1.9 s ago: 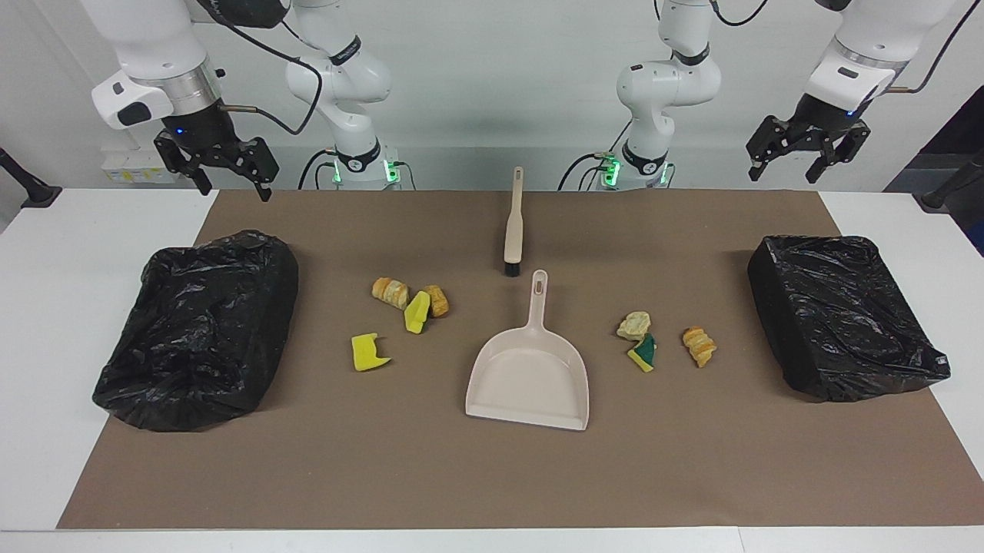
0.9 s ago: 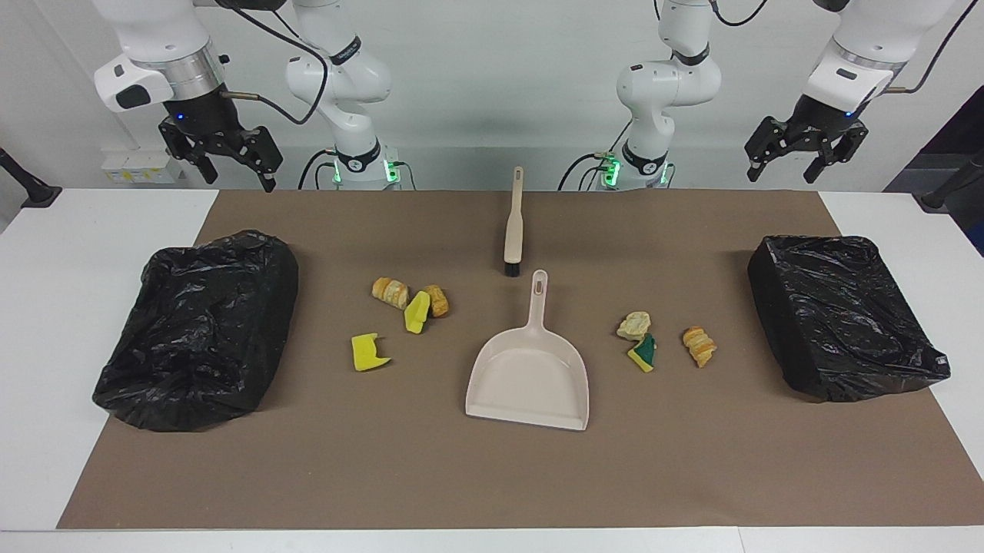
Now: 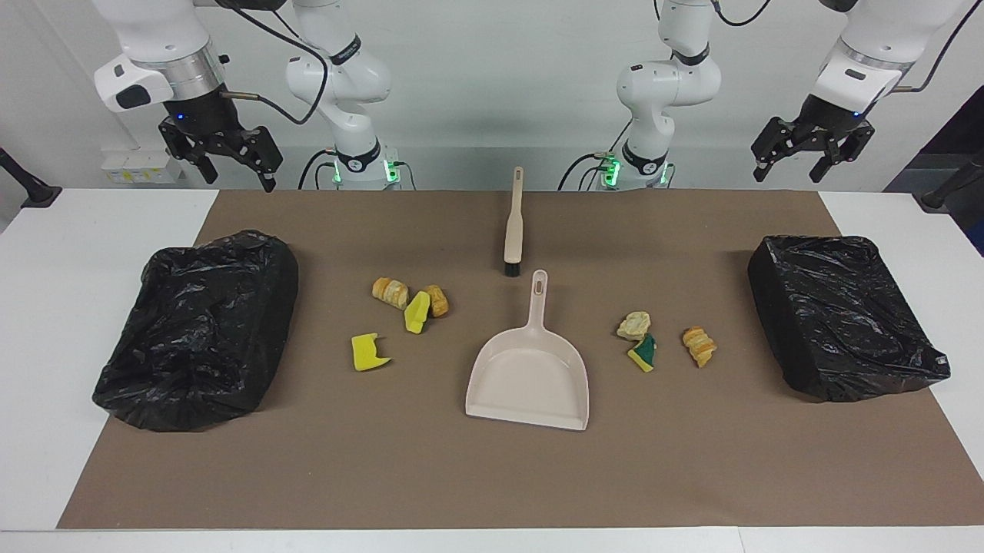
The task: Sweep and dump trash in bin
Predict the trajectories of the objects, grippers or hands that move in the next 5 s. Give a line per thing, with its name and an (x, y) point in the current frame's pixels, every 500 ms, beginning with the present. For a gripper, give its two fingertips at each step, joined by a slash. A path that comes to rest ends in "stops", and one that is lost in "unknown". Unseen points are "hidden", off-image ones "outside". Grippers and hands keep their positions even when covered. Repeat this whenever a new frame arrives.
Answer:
beige dustpan: (529, 369) (529, 369) (529, 369) (529, 369) (529, 369) (529, 369) (529, 369) (529, 369) (529, 369) (519, 370) (492, 380)
beige hand brush: (514, 227) (514, 227) (514, 227) (514, 227) (514, 227) hidden hidden (514, 227) (514, 227) hidden (589, 253)
robot's left gripper: (758, 178)/(810, 178) (736, 190)/(789, 192) (682, 198)/(733, 205) (595, 193)/(639, 197) (537, 182)/(576, 186) (500, 190)/(536, 195) (496, 190)/(531, 195) (495, 193)/(526, 197) (507, 201)/(518, 202) (521, 206)/(531, 207) (567, 220)/(578, 219)
robot's right gripper: (216, 178)/(270, 186) (211, 173)/(265, 182) (247, 204)/(302, 208) (339, 247)/(392, 249) (434, 274)/(483, 280) (493, 296)/(538, 302) (512, 304)/(555, 309) (518, 303)/(552, 307) (523, 306)/(538, 308) (511, 304)/(525, 306) (473, 305)/(490, 304)

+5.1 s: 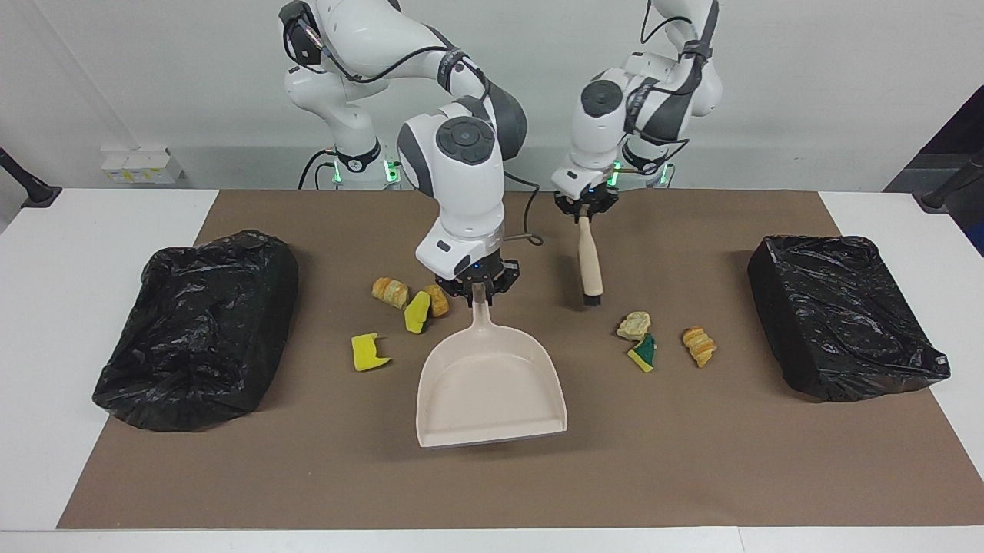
beige dustpan: (489, 381) (491, 341) (503, 309) (497, 273) (505, 276) (515, 283) (518, 289) (518, 290) (518, 290) (517, 294) (503, 296)
beige hand brush: (589, 253) (688, 289) (732, 315) (717, 343) (683, 337) (634, 322) (634, 326) (625, 313) (585, 291) (558, 279) (576, 276)
pale bread piece: (633, 326) (633, 326) (633, 326) (633, 326) (624, 322) (588, 307) (578, 303) (577, 302) (546, 285) (521, 274) (503, 273)
small croissant: (698, 346) (698, 346) (698, 346) (690, 344) (660, 335) (612, 319) (599, 315) (597, 314) (563, 299) (535, 289) (520, 288)
yellow-green sponge piece: (643, 353) (643, 353) (643, 353) (643, 353) (631, 349) (589, 333) (577, 329) (576, 329) (553, 324) (530, 324) (560, 334)
robot's left gripper: (575, 221)/(586, 221) (663, 247)/(674, 246) (731, 293)/(743, 291) (699, 306)/(710, 306) (647, 296)/(658, 297) (615, 281)/(626, 284) (641, 293)/(653, 294) (627, 278)/(637, 279) (571, 252)/(581, 254) (553, 240)/(563, 243) (582, 242)/(593, 243)
robot's right gripper: (470, 304)/(486, 303) (443, 274)/(458, 268) (437, 257)/(447, 245) (427, 263)/(429, 250) (452, 271)/(452, 259) (460, 280)/(460, 268) (459, 287)/(459, 275) (459, 288)/(459, 276) (458, 288)/(459, 276) (455, 294)/(456, 282) (434, 301)/(434, 288)

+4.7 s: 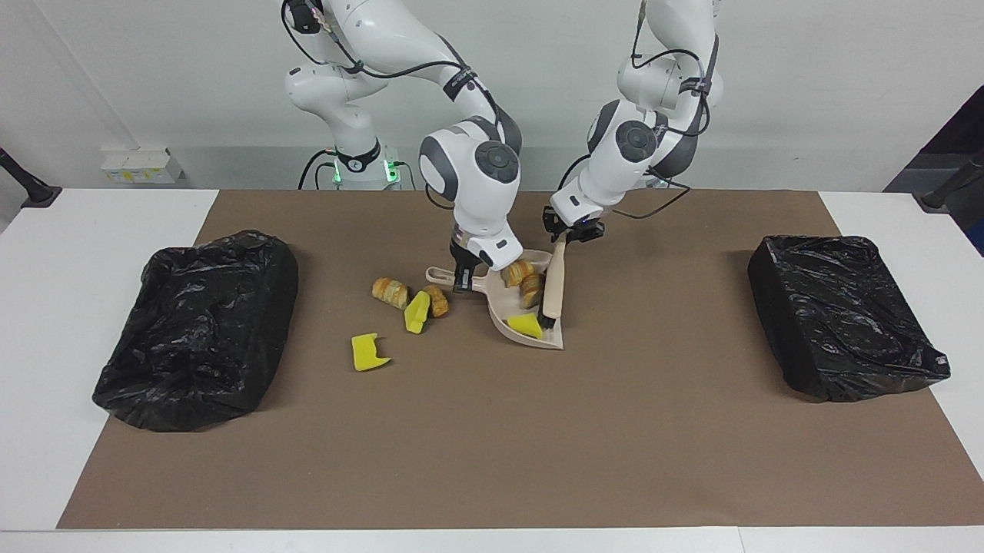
beige dustpan: (517, 296) (497, 296) (484, 293) (491, 293) (500, 303) (501, 303) (501, 305) (498, 308) (498, 312) (495, 313) (480, 310)
beige hand brush: (553, 276) (588, 276) (620, 278) (646, 298) (663, 331) (613, 313) (572, 288) (556, 264) (563, 259) (581, 268) (563, 253)
pale bread piece: (517, 273) (496, 273) (482, 270) (488, 272) (498, 283) (500, 283) (501, 284) (500, 287) (503, 289) (502, 288) (487, 284)
small croissant: (530, 289) (514, 288) (504, 286) (509, 287) (518, 296) (520, 297) (518, 300) (510, 304) (511, 308) (509, 309) (489, 307)
yellow-green sponge piece: (524, 326) (578, 338) (618, 347) (623, 346) (623, 346) (585, 331) (548, 322) (536, 330) (546, 339) (538, 338) (498, 336)
robot's left gripper: (557, 241)/(567, 244) (595, 237)/(607, 238) (587, 232)/(599, 233) (645, 261)/(657, 261) (647, 293)/(658, 294) (581, 267)/(591, 269) (533, 236)/(543, 239) (554, 226)/(565, 228) (550, 219)/(561, 221) (576, 238)/(586, 238) (553, 220)/(563, 220)
robot's right gripper: (451, 297)/(452, 285) (422, 303)/(422, 290) (405, 303)/(405, 290) (428, 300)/(427, 288) (438, 306)/(438, 294) (439, 306)/(439, 294) (438, 307)/(439, 295) (434, 310)/(435, 298) (434, 312)/(435, 301) (430, 323)/(431, 311) (412, 324)/(414, 311)

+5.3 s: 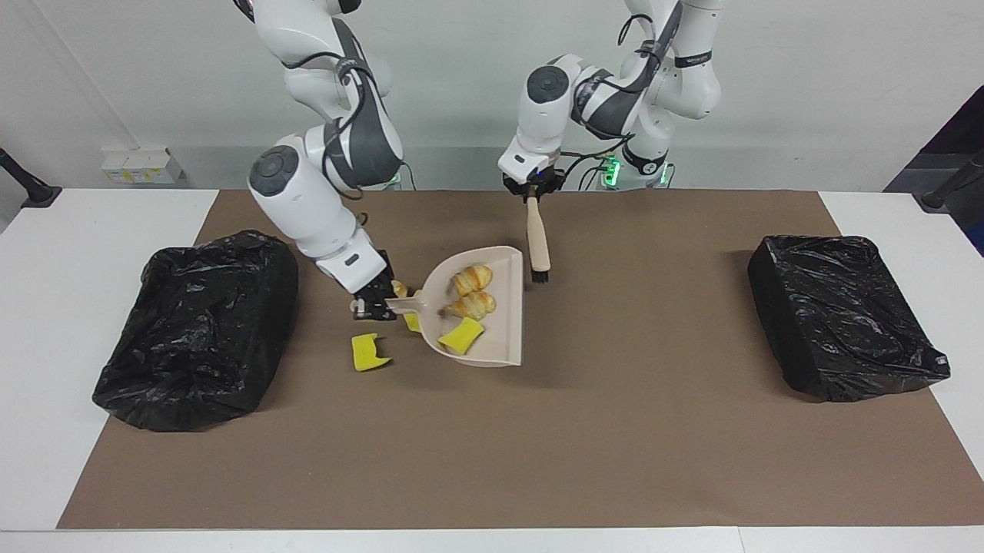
beige dustpan: (466, 306) (429, 304) (305, 299) (234, 287) (153, 271) (111, 256) (128, 246) (249, 283) (337, 328) (419, 361) (474, 368)
pale bread piece: (472, 280) (435, 277) (318, 270) (250, 259) (187, 253) (207, 266) stops
small croissant: (470, 306) (434, 303) (310, 296) (240, 287) (174, 278) (194, 289) stops
yellow-green sponge piece: (461, 335) (423, 333) (292, 326) (220, 313) (150, 301) (171, 317) (168, 325) stops
robot's left gripper: (523, 201)/(533, 200) (516, 202)/(526, 201) (510, 208)/(520, 208) (510, 212)/(520, 212) (504, 215)/(535, 212) (552, 249)/(588, 243) (635, 258)/(674, 255) (701, 240)/(746, 237) (739, 195)/(790, 192) (747, 195)/(800, 194) (749, 195)/(801, 194)
robot's right gripper: (387, 318)/(390, 304) (298, 313)/(303, 299) (198, 292)/(205, 278) (84, 259)/(94, 245) (12, 233)/(22, 219) (3, 209)/(15, 195) (22, 198)/(35, 185) (158, 249)/(169, 237) (265, 285)/(278, 275) (387, 302)/(401, 296) (480, 300)/(494, 299)

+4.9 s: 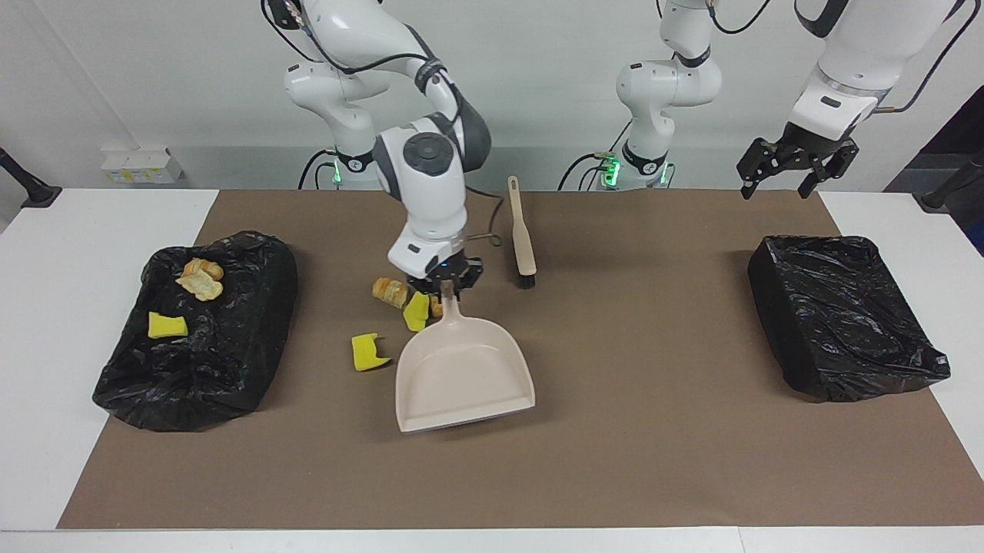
beige dustpan: (463, 367) (517, 373) (530, 387) (530, 387) (530, 387) (530, 387) (530, 387) (530, 387) (541, 395) (560, 375) (563, 329)
beige hand brush: (523, 238) hidden hidden (523, 238) (523, 238) (523, 238) (522, 238) (494, 246) (421, 269) (371, 280) (376, 286)
yellow-green sponge wedge: (417, 312) (417, 312) (417, 312) (417, 312) (417, 312) (417, 312) (417, 312) (417, 312) (405, 317) (392, 324) (402, 330)
robot's left gripper: (749, 195)/(801, 194) (748, 196)/(801, 195) (752, 205)/(806, 204) (755, 243)/(811, 243) (684, 293)/(739, 295) (557, 308)/(605, 309) (510, 314)/(552, 316) (510, 316)/(543, 318) (529, 323)/(543, 324) (584, 313)/(599, 318) (620, 277)/(629, 288)
robot's right gripper: (458, 300)/(473, 298) (515, 319)/(532, 319) (497, 312)/(541, 311) (490, 249)/(531, 246) (492, 212)/(528, 205) (498, 210)/(526, 206) (510, 209)/(521, 208) (481, 213)/(491, 214) (414, 237)/(424, 238) (361, 240)/(372, 241) (370, 250)/(380, 251)

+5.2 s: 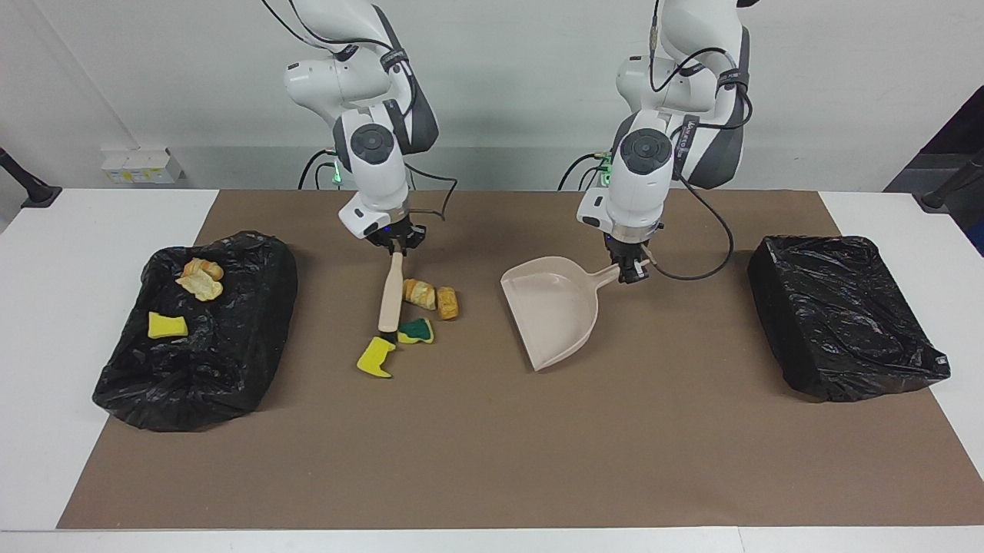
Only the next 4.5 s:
beige dustpan: (555, 307) (543, 305) (540, 304) (540, 308) (534, 313) (527, 316) (523, 316) (526, 319) (543, 330) (570, 344)
beige hand brush: (392, 290) (437, 289) (476, 289) (489, 286) (377, 322) (360, 338) (413, 329) (463, 311) (470, 301) (458, 287)
striped bread roll: (418, 293) (463, 288) (493, 287) (532, 290) (535, 295) (527, 297) (523, 298) (525, 301) (537, 311) (560, 324)
brown bread piece: (447, 303) (470, 306) (505, 307) (545, 307) (549, 313) (541, 316) (537, 316) (540, 317) (558, 324) (585, 336)
yellow-green sponge wedge: (415, 332) (460, 333) (499, 333) (533, 335) (537, 341) (531, 343) (527, 343) (531, 346) (554, 357) (591, 370)
notched yellow sponge piece: (377, 358) (377, 358) (377, 358) (377, 358) (377, 358) (392, 350) (435, 330) (485, 315) (508, 322) (533, 341)
robot's left gripper: (616, 270)/(623, 281) (599, 269)/(606, 279) (596, 270)/(603, 280) (593, 270)/(601, 280) (590, 272)/(598, 282) (583, 274)/(591, 284) (576, 274)/(584, 284) (576, 274)/(584, 284) (574, 276)/(585, 284) (591, 285)/(604, 292)
robot's right gripper: (391, 253)/(402, 254) (431, 250)/(442, 250) (493, 255)/(503, 254) (478, 248)/(489, 248) (372, 280)/(385, 280) (333, 301)/(344, 299) (404, 287)/(415, 284) (468, 268)/(478, 265) (441, 267)/(452, 265) (435, 250)/(447, 248)

